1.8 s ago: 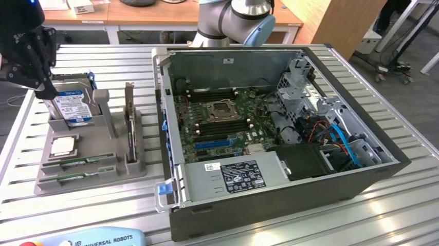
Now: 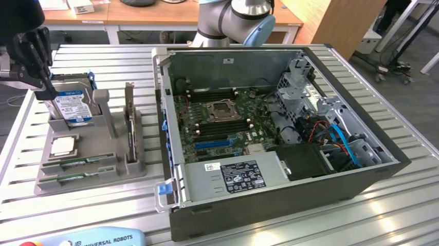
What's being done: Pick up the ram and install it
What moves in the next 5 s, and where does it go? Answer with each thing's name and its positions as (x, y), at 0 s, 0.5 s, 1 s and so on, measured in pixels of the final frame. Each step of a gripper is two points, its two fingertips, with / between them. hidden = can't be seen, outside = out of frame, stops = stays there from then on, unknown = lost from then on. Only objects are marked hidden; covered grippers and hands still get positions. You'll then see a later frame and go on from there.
gripper: (48, 97)/(48, 97) (48, 97)/(48, 97) (48, 96)/(48, 97) (50, 93)/(46, 101) (50, 92)/(46, 102) (52, 94)/(47, 105) (53, 97)/(49, 107) (54, 99)/(50, 110) (56, 102)/(52, 113) (57, 104)/(53, 115) (58, 106)/(54, 117)

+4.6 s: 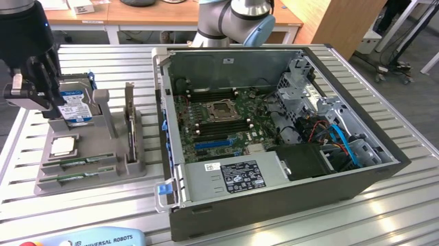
gripper: (57, 104)/(53, 115) (58, 106)/(54, 117) (59, 108)/(55, 119) (60, 110)/(56, 121) (61, 111)/(57, 122) (62, 113)/(58, 124) (63, 115)/(59, 125) (64, 116)/(60, 127) (64, 118)/(61, 129) stops

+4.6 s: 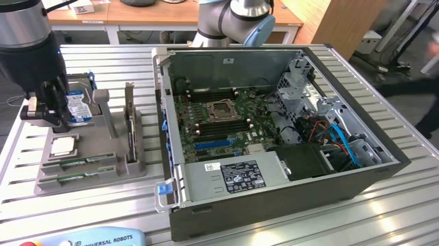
gripper: (65, 120)/(62, 130) (66, 121)/(63, 132) (67, 122)/(64, 133) (67, 123)/(64, 133) (67, 124)/(63, 135) (66, 127)/(63, 138) (65, 130)/(62, 141) (65, 133)/(61, 144) (64, 135)/(61, 147) stops

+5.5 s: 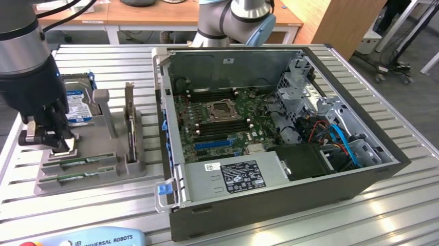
gripper: (65, 138)/(61, 150) (66, 140)/(63, 152) (68, 143)/(64, 154) (69, 145)/(66, 156) (69, 145)/(66, 157) (70, 145)/(67, 157) (72, 145)/(69, 157) (76, 145)/(73, 156) (79, 144)/(77, 156) stops

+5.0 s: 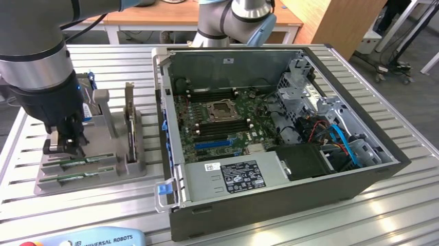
gripper: (81, 145)/(78, 157) (80, 147)/(78, 158) (80, 148)/(77, 159) (80, 148)/(78, 160) (81, 150)/(79, 161) (82, 152)/(80, 163) stops

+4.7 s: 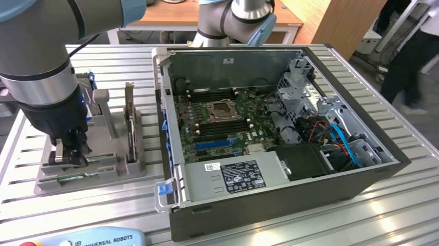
gripper: (84, 154)/(81, 165) (84, 155)/(82, 167) (85, 157)/(83, 168) (85, 157)/(83, 168) (85, 158)/(82, 169) (85, 158)/(83, 170) (86, 160)/(84, 171) stops

